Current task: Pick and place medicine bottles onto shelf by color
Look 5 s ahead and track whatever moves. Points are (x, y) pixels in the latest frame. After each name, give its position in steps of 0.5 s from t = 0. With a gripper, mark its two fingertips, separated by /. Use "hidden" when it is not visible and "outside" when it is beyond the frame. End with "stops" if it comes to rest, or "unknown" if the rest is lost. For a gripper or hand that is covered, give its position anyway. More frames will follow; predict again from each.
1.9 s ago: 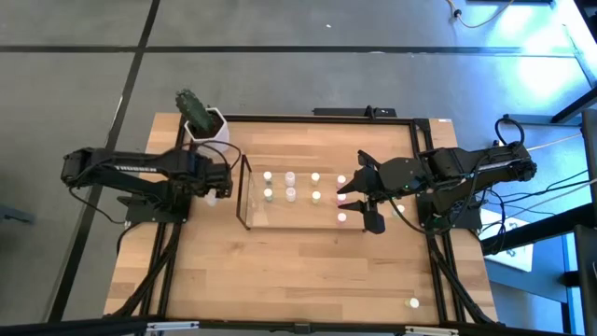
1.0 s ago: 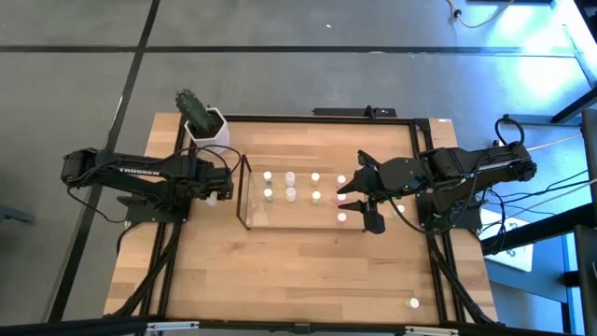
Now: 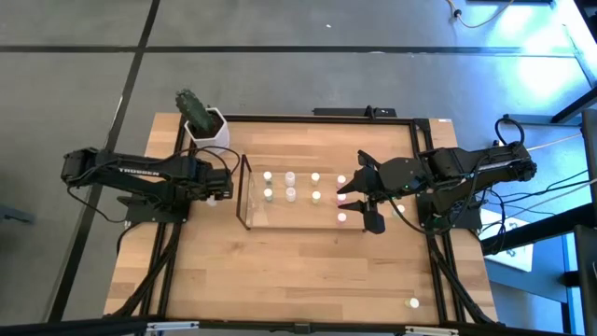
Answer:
white medicine bottle: (212, 198) (213, 198) (213, 197) hidden hidden hidden (213, 176) (240, 191) (266, 209) hidden hidden
robot's left gripper: (206, 197)/(218, 197) (207, 198)/(216, 198) (208, 197)/(216, 197) (201, 190)/(209, 191) (199, 182)/(207, 184) (203, 181)/(210, 186) (208, 170)/(212, 177) (233, 183)/(236, 193) (264, 205)/(264, 215) (279, 202)/(279, 212) (288, 203)/(288, 212)

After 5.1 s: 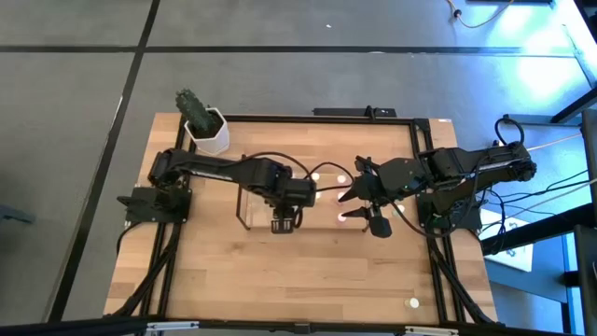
robot's left gripper: (289, 202)/(289, 211) (292, 206)/(293, 215) (292, 209)/(294, 218) (288, 213)/(289, 221) (289, 212)/(290, 220) (289, 210)/(291, 221) (289, 205)/(292, 219) (285, 189)/(289, 204) (263, 170)/(269, 186) (244, 167)/(252, 182) (243, 166)/(251, 181)
robot's right gripper: (342, 216)/(339, 202) (341, 215)/(339, 202) (341, 215)/(338, 202) (341, 215)/(338, 202) (341, 215)/(338, 202) (341, 215)/(338, 202) (341, 215)/(338, 202) (341, 215)/(338, 202) (341, 215)/(338, 202) (340, 215)/(338, 202) (370, 235)/(371, 224)

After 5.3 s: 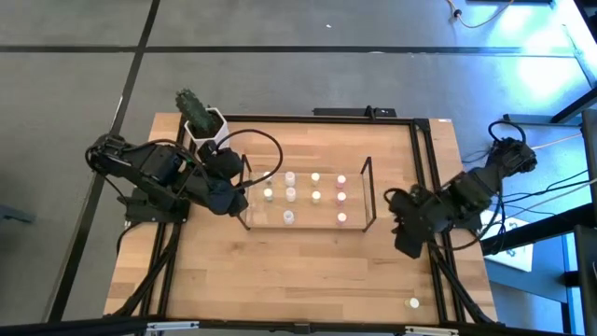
robot's left gripper: (243, 166)/(251, 181) (243, 166)/(251, 181) (243, 166)/(251, 181) (243, 166)/(251, 181) (242, 166)/(251, 181) (243, 194)/(245, 212) (245, 189)/(248, 207) (243, 193)/(247, 211) stops
robot's right gripper: (391, 233)/(394, 223) (411, 232)/(415, 222) (412, 226)/(417, 218) (416, 262)/(421, 249) (426, 300)/(427, 285) (420, 310)/(421, 296) (424, 308)/(422, 292) (423, 309)/(421, 293) (422, 309)/(420, 293) (417, 311)/(415, 295) (416, 313)/(414, 297)

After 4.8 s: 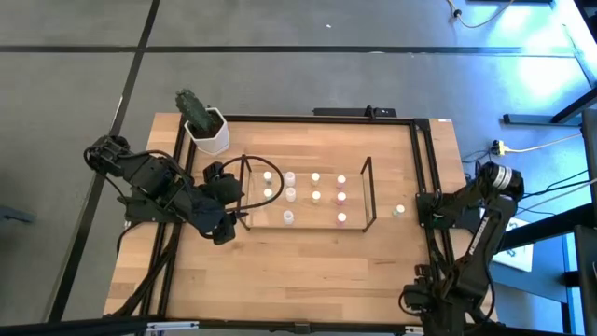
robot's right gripper: (417, 314)/(415, 298) (415, 312)/(413, 297) (412, 309)/(411, 298) (398, 305)/(399, 297) (361, 282)/(363, 274) (327, 237)/(329, 230) (318, 213)/(320, 207) (317, 220)/(318, 213) stops

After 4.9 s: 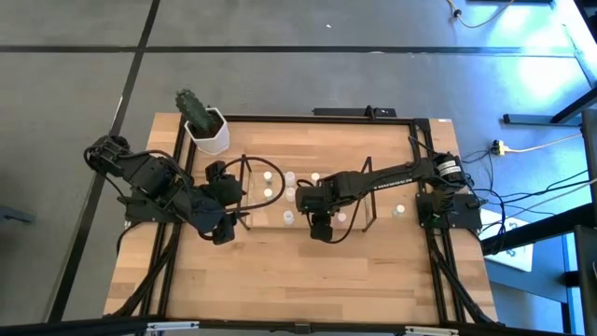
robot's right gripper: (315, 220)/(316, 213) (316, 222)/(317, 213) (317, 222)/(318, 212) (319, 220)/(320, 209) (346, 216)/(349, 205) (385, 209)/(392, 199) (411, 214)/(419, 208) (404, 211)/(412, 206) (401, 208)/(410, 203) (402, 206)/(409, 202) (401, 212)/(412, 204)

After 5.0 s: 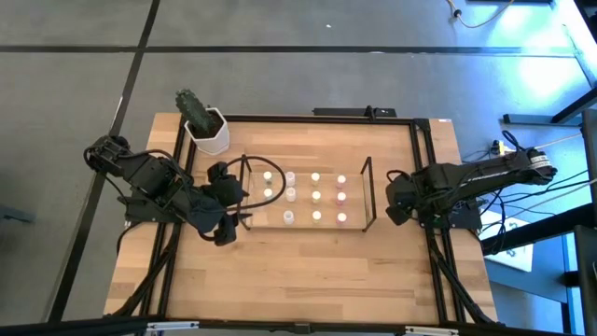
robot's right gripper: (401, 212)/(412, 204) (395, 209)/(407, 202) (393, 211)/(405, 205) (393, 211)/(405, 204) (394, 210)/(403, 205) (395, 210)/(402, 206) (396, 210)/(402, 206) (397, 224)/(402, 220) (389, 245)/(394, 241) (384, 261)/(388, 256) (379, 266)/(382, 259)

